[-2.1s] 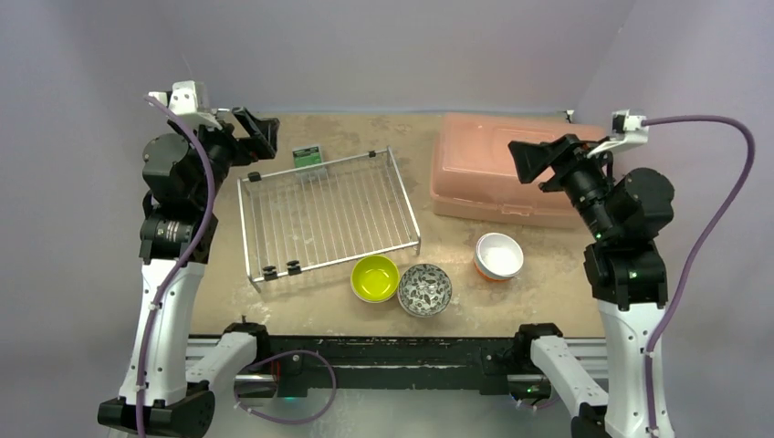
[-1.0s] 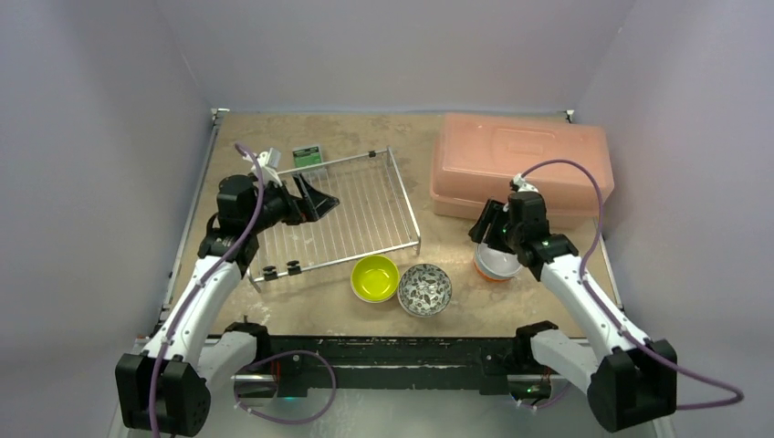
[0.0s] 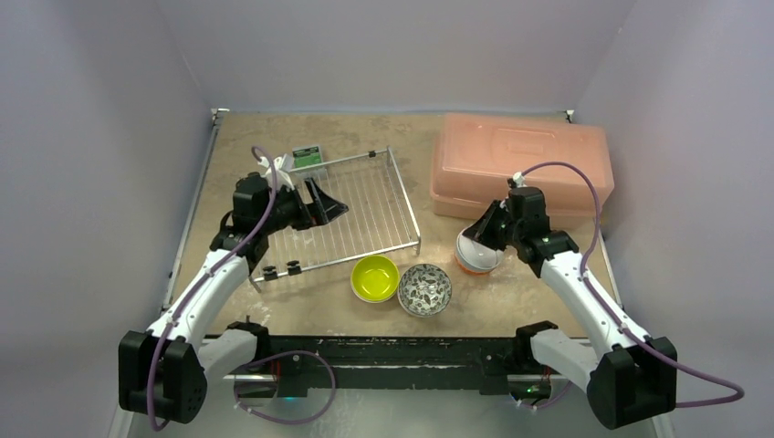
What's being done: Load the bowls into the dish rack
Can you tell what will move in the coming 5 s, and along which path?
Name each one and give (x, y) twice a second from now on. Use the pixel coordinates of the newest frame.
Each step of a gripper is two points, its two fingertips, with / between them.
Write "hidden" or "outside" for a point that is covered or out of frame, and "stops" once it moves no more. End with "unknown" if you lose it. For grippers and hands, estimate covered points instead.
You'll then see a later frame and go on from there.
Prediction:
plain white bowl: (480, 247) (481, 240) (479, 226) (426, 209) (355, 193) (300, 217) (272, 234) (266, 239) (270, 239) (289, 240) (295, 240)
robot's left gripper: (326, 212)/(347, 207) (355, 215)/(375, 214) (396, 227)/(415, 230) (381, 179)/(410, 178) (272, 168)/(310, 153) (236, 165)/(279, 150) (239, 167)/(284, 158) (229, 172)/(275, 162) (233, 172)/(278, 163) (245, 170)/(289, 162) (251, 169)/(294, 162)
robot's right gripper: (465, 233)/(465, 233) (472, 226)/(472, 226) (473, 213)/(473, 213) (448, 185)/(448, 185) (355, 168)/(355, 168) (281, 207)/(281, 207) (263, 216)/(263, 216) (256, 223)/(256, 223) (269, 216)/(270, 218) (285, 208)/(299, 222) (297, 185)/(321, 190)

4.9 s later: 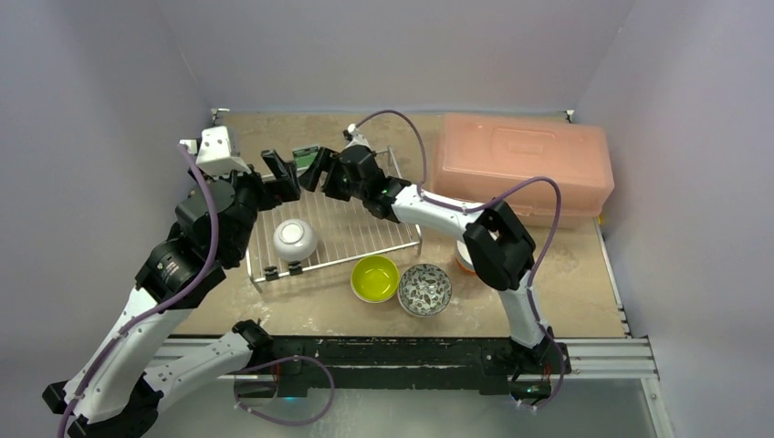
plain white bowl: (295, 240) (291, 240) (288, 241) (280, 250) (276, 256) stops
robot's left gripper: (250, 169)/(294, 162) (255, 175)/(297, 168) (241, 179)/(283, 169) (239, 181)/(282, 171) (242, 183)/(284, 174) (247, 183)/(290, 175) (250, 177)/(292, 171) (269, 179)/(308, 171) (279, 179)/(317, 169) stops
robot's right gripper: (297, 181)/(319, 188) (295, 218)/(319, 216) (290, 226)/(302, 224) (283, 238)/(293, 236) (274, 243)/(292, 240) (275, 243)/(299, 238) (331, 222)/(360, 219) (396, 260)/(423, 259) (392, 277)/(410, 278) (399, 278)/(403, 278) (401, 270)/(401, 270)

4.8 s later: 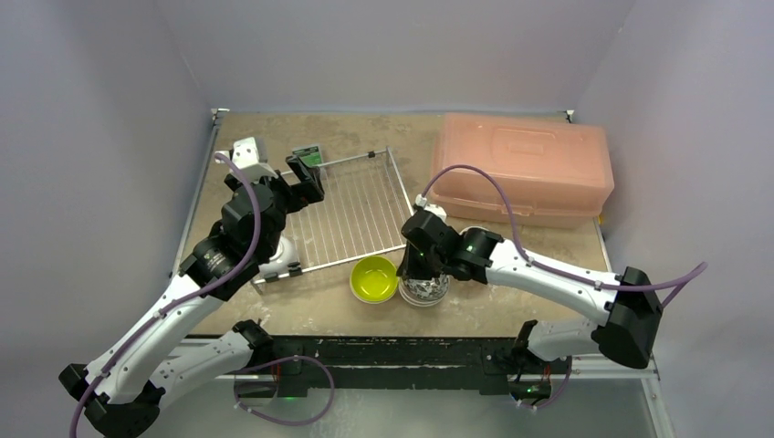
pink bowl with black-and-white patterned interior: (423, 278) (417, 271) (396, 240) (349, 210) (295, 196) (272, 195) (268, 198) (271, 199) (280, 201) (287, 201) (289, 201)
robot's left gripper: (279, 177)/(316, 168) (278, 179)/(316, 169) (279, 185)/(316, 173) (259, 184)/(296, 167) (229, 173)/(268, 155) (241, 170)/(280, 155) (240, 170)/(279, 155) (247, 170)/(286, 155) (256, 170)/(295, 157) (239, 172)/(280, 157) (234, 172)/(275, 156)
robot's right gripper: (400, 272)/(400, 272) (399, 265)/(399, 265) (389, 237)/(389, 237) (341, 207)/(341, 207) (283, 192)/(283, 192) (259, 193)/(259, 193) (258, 194)/(258, 194) (273, 191)/(273, 191) (292, 192)/(298, 197) (299, 174)/(312, 179) (298, 177)/(314, 180)

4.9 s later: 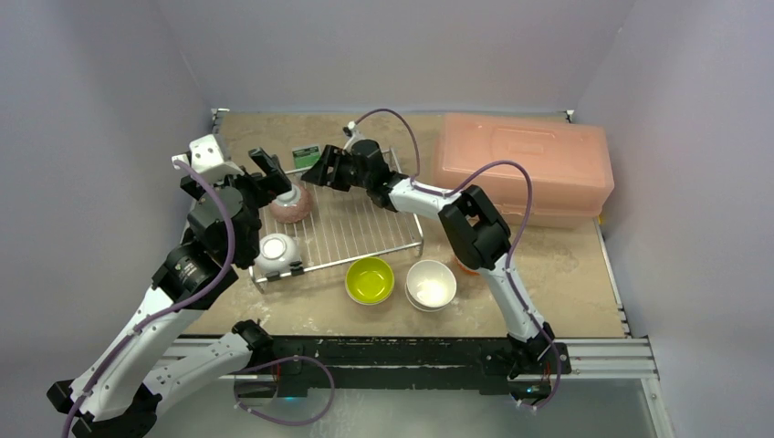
pink bowl with black-and-white patterned interior: (289, 201) (286, 204) (281, 210) (275, 217) (269, 222) (264, 226) (263, 226) (264, 226) (264, 226) hidden hidden
robot's left gripper: (234, 171)/(275, 156) (232, 173)/(273, 158) (229, 174)/(271, 158) (229, 174)/(270, 158) (231, 175)/(271, 159) (234, 176)/(275, 161) (236, 172)/(279, 159) (252, 175)/(293, 169) (267, 172)/(306, 167) (284, 190)/(320, 184) (298, 193)/(332, 188)
robot's right gripper: (301, 177)/(316, 181) (282, 188)/(299, 186) (277, 196)/(292, 195) (274, 201)/(287, 202) (271, 205)/(283, 206) (267, 212)/(279, 212) (283, 179)/(303, 178) (375, 195)/(401, 195) (411, 246)/(433, 241) (413, 280)/(429, 273) (401, 289)/(414, 284)

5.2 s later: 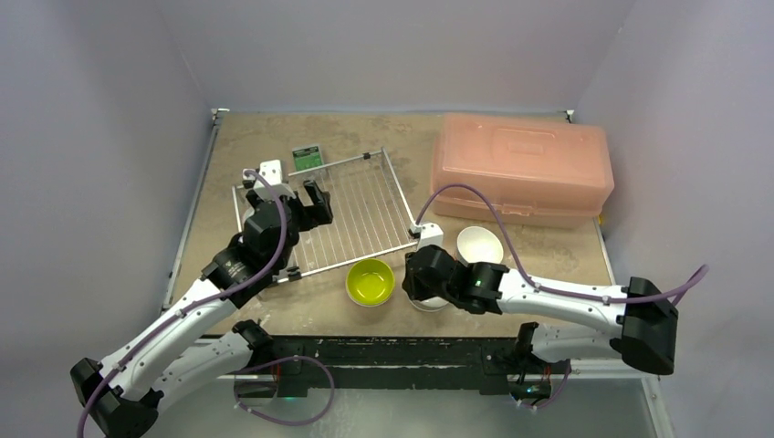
tan bowl with cream interior: (431, 284) (421, 276) (398, 253) (344, 218) (301, 208) (285, 203) (290, 204) (298, 203) (312, 201) stops
robot's left gripper: (293, 198)/(327, 193) (286, 201)/(320, 194) (279, 208)/(314, 200) (244, 189)/(279, 174) (235, 198)/(269, 182) (229, 204)/(261, 187) (233, 203)/(265, 186) (236, 202)/(270, 186) stops
robot's right gripper: (403, 285)/(409, 283) (406, 278)/(406, 278) (389, 257)/(389, 257) (337, 211)/(337, 211) (289, 202)/(289, 202) (279, 192)/(279, 192) (293, 191)/(293, 191) (305, 185)/(306, 186) (323, 181)/(329, 189) (330, 167)/(348, 175) (324, 198)/(346, 188)

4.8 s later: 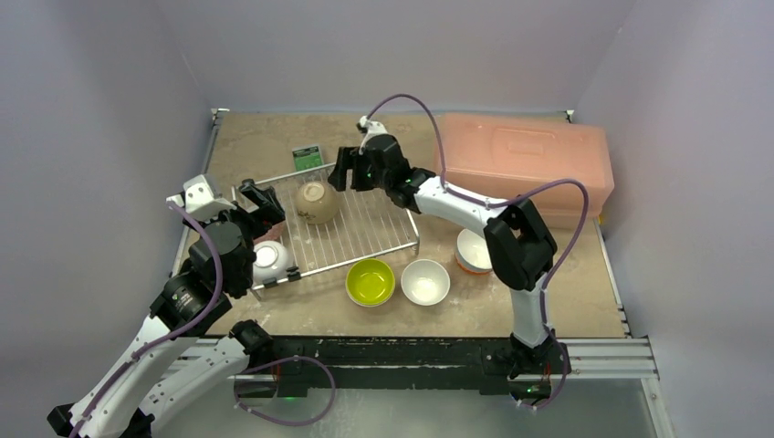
tan bowl with cream interior: (317, 201) (311, 199) (302, 196) (295, 195) stops
robot's left gripper: (238, 204)/(272, 188) (239, 203)/(273, 187) (242, 201)/(277, 187) (243, 200)/(279, 186) (246, 200)/(282, 186) (242, 190)/(278, 176) (248, 190)/(285, 179) (272, 203)/(307, 193) (284, 203)/(319, 193) (289, 214)/(322, 204) (279, 217)/(312, 205)
robot's right gripper: (328, 179)/(351, 176) (324, 209)/(336, 194) (311, 206)/(318, 191) (303, 202)/(309, 187) (296, 199)/(303, 185) (289, 190)/(306, 164) (352, 191)/(380, 177) (413, 260)/(433, 253) (407, 283)/(419, 276) (401, 305)/(412, 297) (406, 292)/(406, 292)

